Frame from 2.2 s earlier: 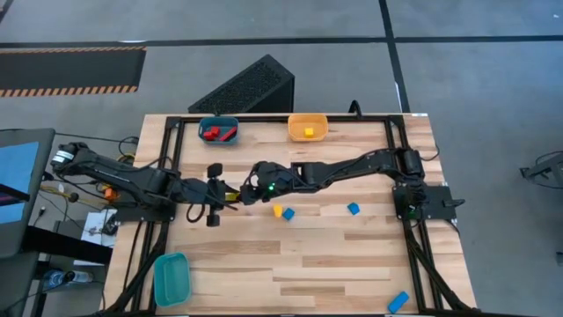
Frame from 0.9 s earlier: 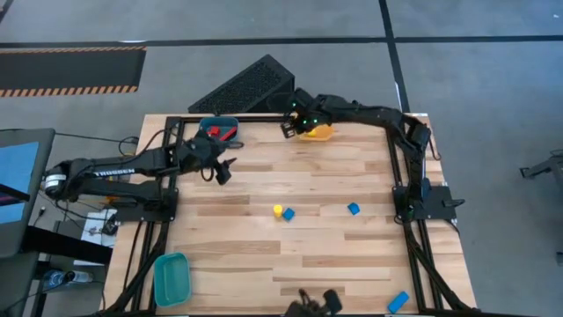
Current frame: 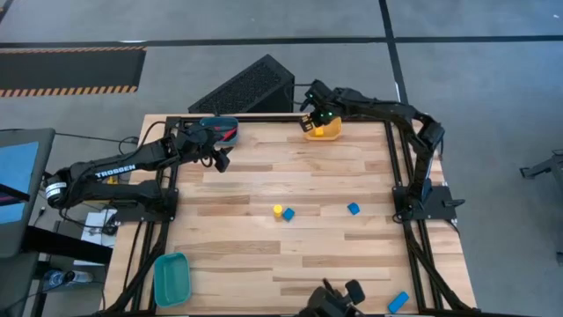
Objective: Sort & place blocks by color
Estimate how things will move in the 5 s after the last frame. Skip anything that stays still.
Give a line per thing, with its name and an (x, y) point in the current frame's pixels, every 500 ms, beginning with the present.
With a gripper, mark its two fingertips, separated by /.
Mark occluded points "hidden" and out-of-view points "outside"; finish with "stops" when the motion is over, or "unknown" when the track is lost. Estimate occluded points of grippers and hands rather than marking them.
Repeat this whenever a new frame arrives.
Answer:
long blue block: (398, 302) (398, 302) (398, 302) (398, 302) (398, 302) (398, 302) (398, 302) hidden hidden (398, 302) (369, 282)
robot's left gripper: (224, 138)/(232, 147) (225, 139)/(233, 148) (223, 142)/(230, 150) (233, 150)/(234, 161) (229, 159)/(229, 171) (249, 179)/(249, 190) (247, 186)/(247, 197) (249, 209)/(251, 223) (251, 217)/(254, 229) (251, 211)/(255, 223) (251, 211)/(254, 223)
robot's right gripper: (313, 122)/(315, 121) (316, 125)/(321, 124) (310, 127)/(321, 124) (307, 194)/(318, 188) (314, 230)/(326, 227) (348, 257)/(360, 253) (358, 240)/(368, 233) (356, 255)/(365, 248) (374, 288)/(382, 279) (403, 306)/(406, 294) (396, 302)/(395, 292)

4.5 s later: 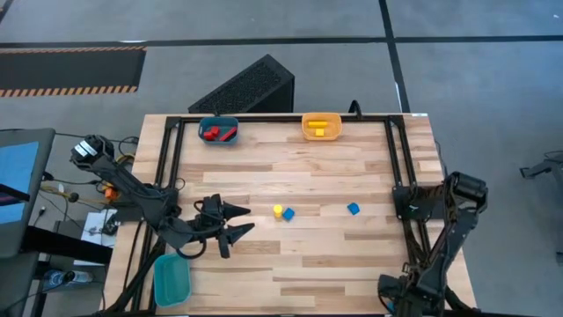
long blue block: (398, 302) (369, 282) (344, 260) (335, 236) hidden hidden hidden (347, 251) (347, 251) (344, 248) (343, 247)
robot's left gripper: (251, 211)/(255, 223) (251, 211)/(254, 223) (253, 206)/(256, 218) (245, 199)/(249, 211) (244, 202)/(249, 212) (244, 195)/(250, 205) (247, 193)/(253, 203) (253, 184)/(258, 194) (256, 182)/(260, 194) (254, 176)/(260, 187) (251, 181)/(257, 191)
robot's right gripper: (403, 306)/(406, 294) (396, 302)/(395, 292) (356, 256)/(358, 248) (343, 236)/(346, 226) (327, 234)/(336, 223) (333, 233)/(346, 227) (349, 256)/(362, 249) (354, 273)/(360, 260) (359, 263)/(355, 246) (353, 255)/(346, 240) (358, 252)/(350, 238)

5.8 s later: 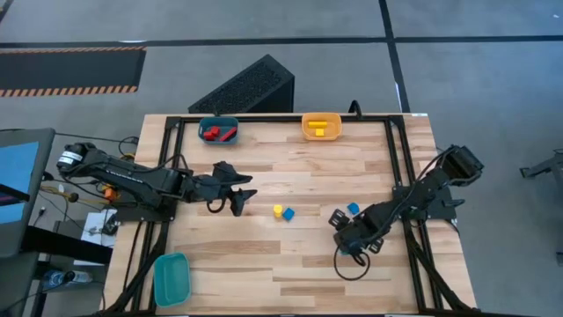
long blue block: (344, 247) (342, 249) (339, 253) (335, 257) (333, 258) (333, 258) (333, 258) (333, 258) hidden hidden hidden
robot's right gripper: (354, 239)/(342, 230) (351, 245)/(337, 237) (345, 248)/(340, 243) (340, 249)/(339, 249) (334, 253)/(331, 243) (344, 264)/(337, 249) (349, 268)/(339, 254) (344, 272)/(335, 258) (333, 271)/(325, 256) (334, 269)/(326, 254) (329, 272)/(321, 259)

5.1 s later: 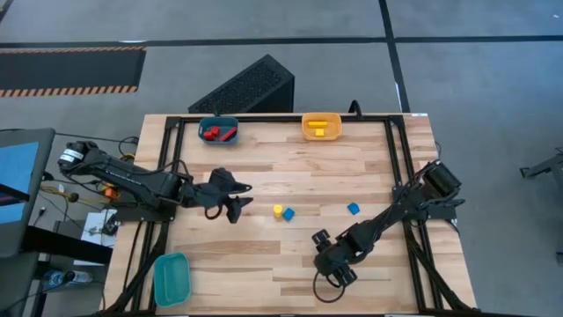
long blue block: hidden hidden (333, 255) hidden hidden hidden hidden (328, 251) (329, 249) (331, 247) (320, 234)
robot's left gripper: (247, 188)/(253, 198) (244, 191)/(251, 201) (244, 192)/(250, 202) (243, 195)/(249, 205) (243, 194)/(250, 204) (243, 194)/(250, 204) (242, 199)/(248, 209) (240, 192)/(247, 202) (242, 184)/(249, 193) (245, 185)/(252, 195) (271, 190)/(274, 201)
robot's right gripper: (328, 273)/(320, 259) (323, 262)/(322, 260) (323, 253)/(322, 252) (326, 267)/(326, 266) (320, 265)/(319, 265) (319, 274)/(317, 271) (339, 261)/(331, 248) (332, 261)/(342, 251) (327, 262)/(338, 255) (333, 250)/(336, 247) (319, 238)/(320, 233)

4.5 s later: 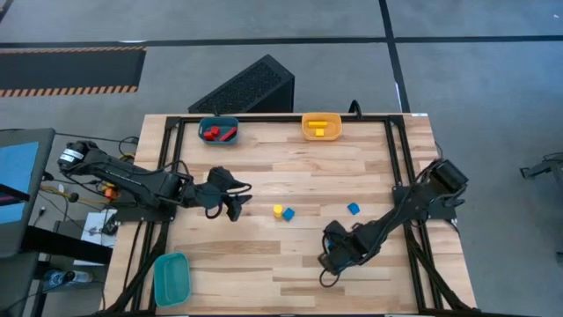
long blue block: (331, 247) (320, 234) (313, 224) (307, 215) (299, 201) (272, 178) (247, 175) (235, 183) (238, 183) (236, 182) (234, 189)
robot's left gripper: (245, 185)/(252, 195) (271, 190)/(274, 201) (298, 211)/(302, 219) (299, 206)/(302, 212) (301, 201)/(302, 202) (265, 175)/(266, 176) (245, 173)/(246, 174) (230, 183)/(231, 184) (239, 180)/(240, 181) stops
robot's right gripper: (333, 250)/(336, 247) (319, 238)/(320, 233) (308, 217)/(309, 212) (306, 217)/(307, 212) (303, 206)/(305, 200) (300, 201)/(308, 189) (318, 191)/(324, 184) (317, 227)/(319, 224) (307, 235)/(307, 234) (332, 195)/(332, 195) (321, 221)/(321, 221)

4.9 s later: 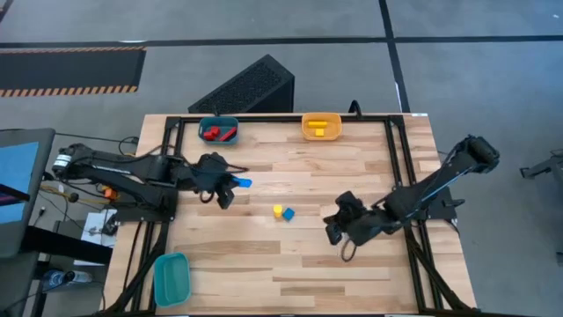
long blue block: (240, 182) (192, 234) (177, 273) (176, 288) stops
blue cube: hidden hidden hidden (354, 209) hidden hidden hidden hidden hidden (311, 221) (305, 220)
robot's left gripper: (237, 180)/(238, 182) (192, 224)/(192, 225) (163, 270)/(163, 273) (172, 267)/(173, 275) (193, 257)/(194, 265) (217, 223)/(219, 232) (230, 222)/(232, 233) (234, 222)/(236, 231) (249, 225)/(253, 230) (269, 232)/(273, 235) (293, 222)/(298, 225)
robot's right gripper: (325, 220)/(325, 220) (331, 214)/(331, 214) (336, 220)/(336, 220) (355, 211)/(360, 207) (351, 209)/(361, 201) (350, 209)/(359, 202) (350, 209)/(359, 202) (349, 209)/(354, 205) (325, 219)/(328, 215) (310, 227)/(311, 221) (302, 224)/(302, 217)

